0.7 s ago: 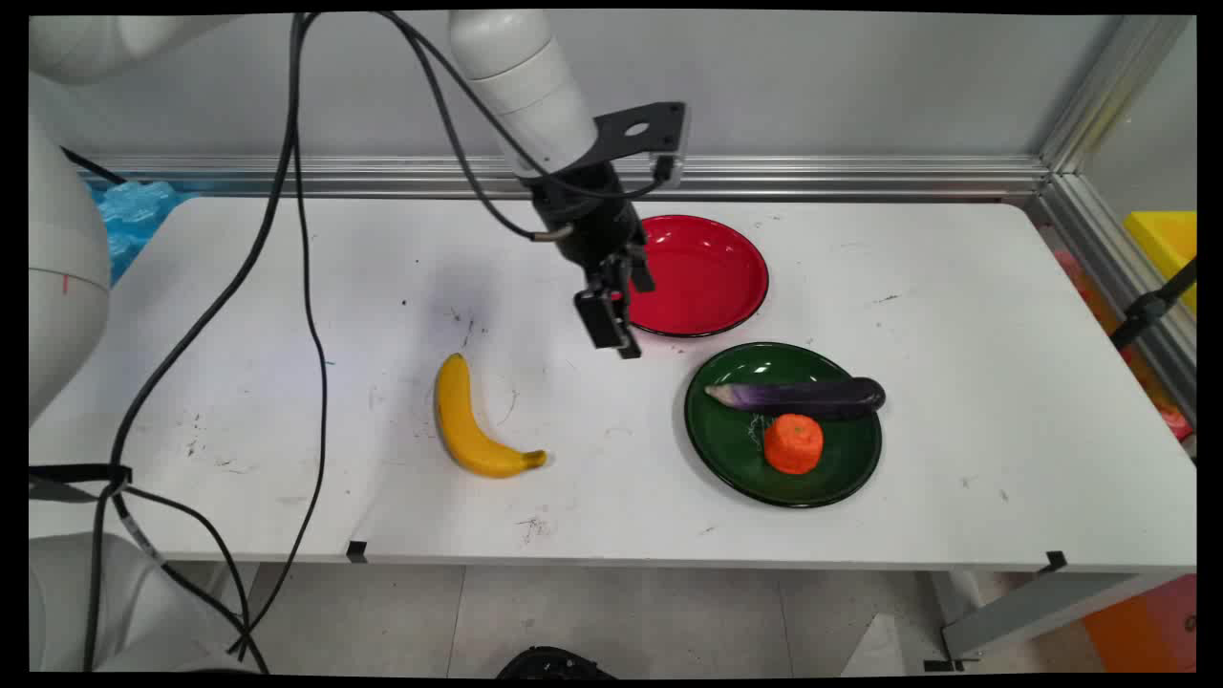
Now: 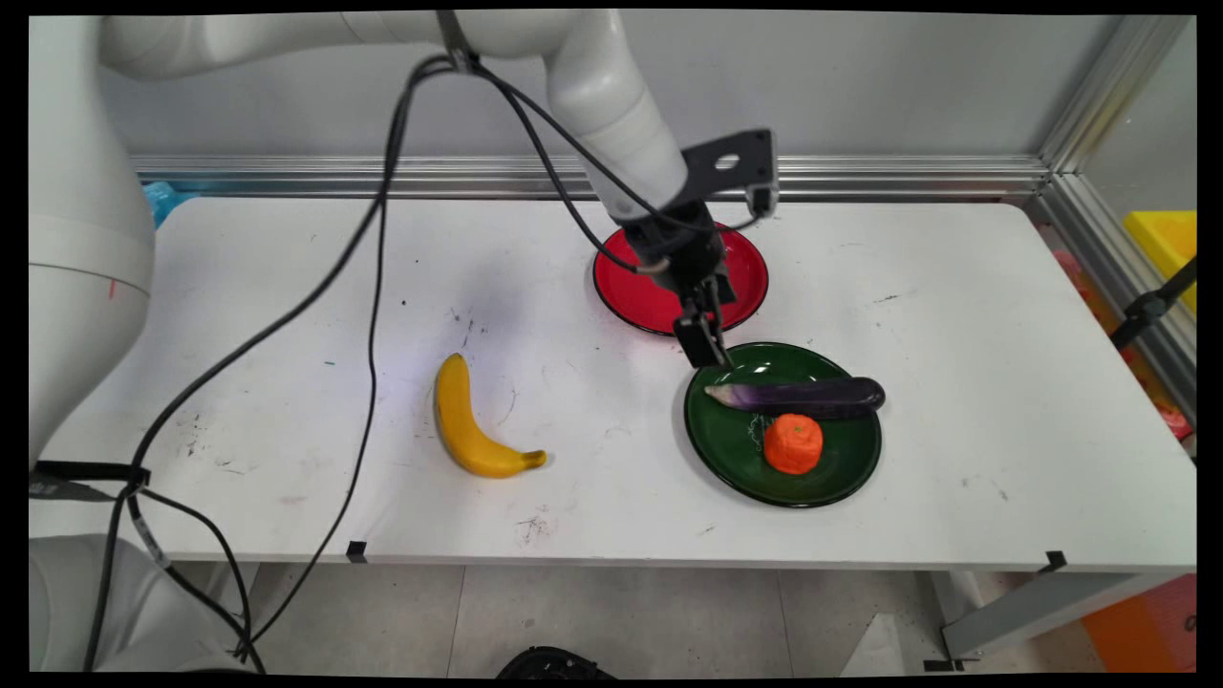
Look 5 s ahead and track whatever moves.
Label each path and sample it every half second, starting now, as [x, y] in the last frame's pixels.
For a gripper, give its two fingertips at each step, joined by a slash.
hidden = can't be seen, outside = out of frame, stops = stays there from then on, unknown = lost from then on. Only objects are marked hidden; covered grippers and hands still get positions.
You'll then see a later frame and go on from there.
purple eggplant: [803, 398] [803, 398] [803, 398] [803, 398] [798, 370] [792, 336] [766, 302] [734, 269] [720, 271] [710, 282] [701, 292]
robot gripper: [719, 375]/[730, 310] [732, 404]/[742, 341] [745, 434]/[755, 373] [755, 426]/[760, 387] [748, 394]/[753, 362] [738, 357]/[743, 328] [714, 323]/[720, 295] [688, 290]/[693, 263] [676, 290]/[682, 264] [668, 300]/[674, 274] [661, 308]/[667, 283]

